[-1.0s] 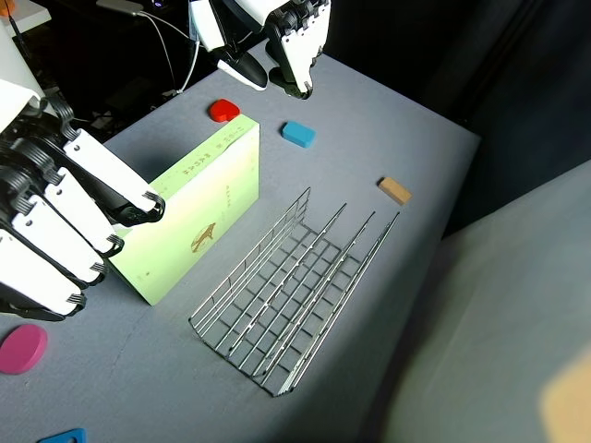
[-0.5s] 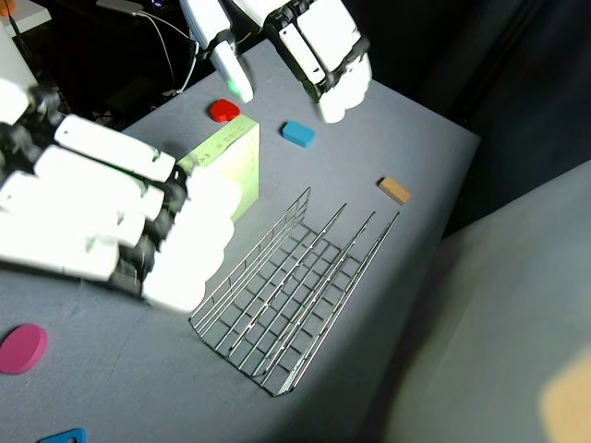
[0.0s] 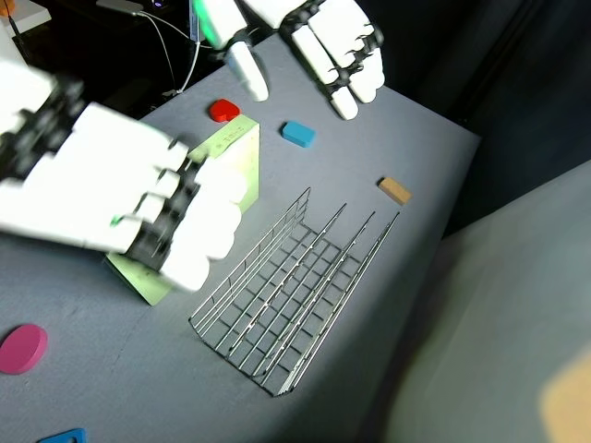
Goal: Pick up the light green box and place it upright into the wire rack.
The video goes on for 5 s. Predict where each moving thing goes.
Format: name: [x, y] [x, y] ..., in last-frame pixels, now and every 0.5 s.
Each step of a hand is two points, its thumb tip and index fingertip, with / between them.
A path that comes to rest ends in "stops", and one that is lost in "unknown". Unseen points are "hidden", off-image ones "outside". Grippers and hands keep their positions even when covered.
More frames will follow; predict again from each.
light green box: [185, 208] [185, 208] [185, 208] [185, 208] [185, 208] [185, 208] [182, 206] [166, 200] [157, 200] [175, 191] [201, 201]
left robot hand: [125, 175]/[238, 187] [143, 148]/[242, 155] [148, 155]/[244, 164] [153, 163]/[245, 174] [159, 167]/[245, 183] [170, 162]/[253, 176] [174, 164]/[224, 180] [167, 163]/[208, 178] [153, 154]/[204, 176] [163, 126]/[229, 147] [191, 137]/[257, 156]
right robot hand: [261, 96]/[350, 114] [297, 82]/[380, 94] [305, 81]/[388, 92] [310, 80]/[393, 90] [311, 79]/[392, 91] [310, 78]/[387, 94] [309, 78]/[386, 94] [309, 78]/[384, 92] [311, 74]/[386, 88] stops

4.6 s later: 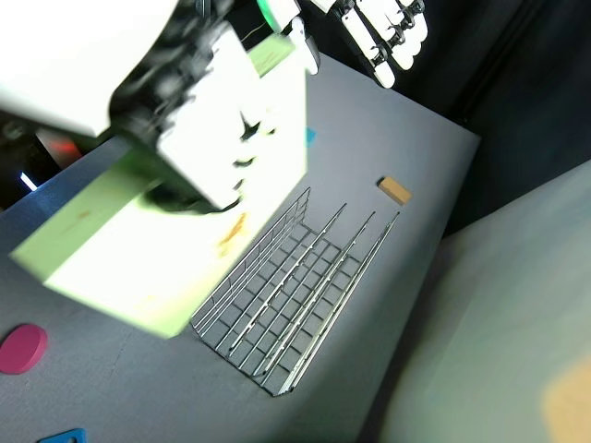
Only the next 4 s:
light green box: [180, 189] [206, 204] [232, 219] [258, 234] [265, 245] [269, 249] stops
left robot hand: [166, 120]/[235, 140] [197, 142]/[263, 160] [228, 163]/[290, 180] [259, 185]/[317, 200] [268, 201]/[322, 218] [271, 208]/[325, 227] [275, 217]/[332, 239] [262, 208]/[350, 230] [210, 211]/[298, 219]
right robot hand: [314, 71]/[388, 84] [311, 72]/[386, 85] [309, 72]/[384, 86] [307, 73]/[381, 88] [307, 74]/[380, 89] [308, 74]/[382, 89] [311, 75]/[385, 90] [318, 84]/[391, 101] [308, 105]/[368, 122]

